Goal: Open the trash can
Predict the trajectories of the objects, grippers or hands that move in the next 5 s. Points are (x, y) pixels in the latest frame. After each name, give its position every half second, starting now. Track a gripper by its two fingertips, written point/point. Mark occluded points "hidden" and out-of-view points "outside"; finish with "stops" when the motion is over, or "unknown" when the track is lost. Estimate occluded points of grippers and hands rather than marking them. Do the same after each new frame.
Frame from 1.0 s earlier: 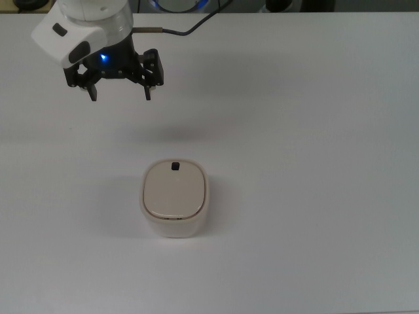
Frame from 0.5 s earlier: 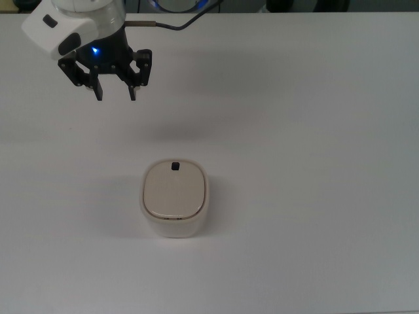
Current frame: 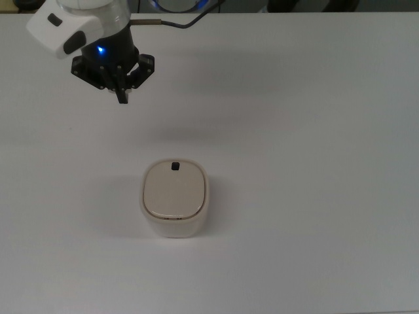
white trash can lid: (174, 190) (174, 190) (174, 190) (174, 190) (174, 190) (172, 207) (172, 202) stops
gripper: (120, 100)/(125, 100) (134, 123)/(134, 123) (169, 162)/(170, 162) (174, 178)/(174, 178) (175, 177)/(175, 177) (161, 132)/(171, 131) (123, 96)/(160, 94) (111, 91)/(162, 88) (100, 89)/(150, 88) (102, 90)/(152, 88) (106, 86)/(156, 84)

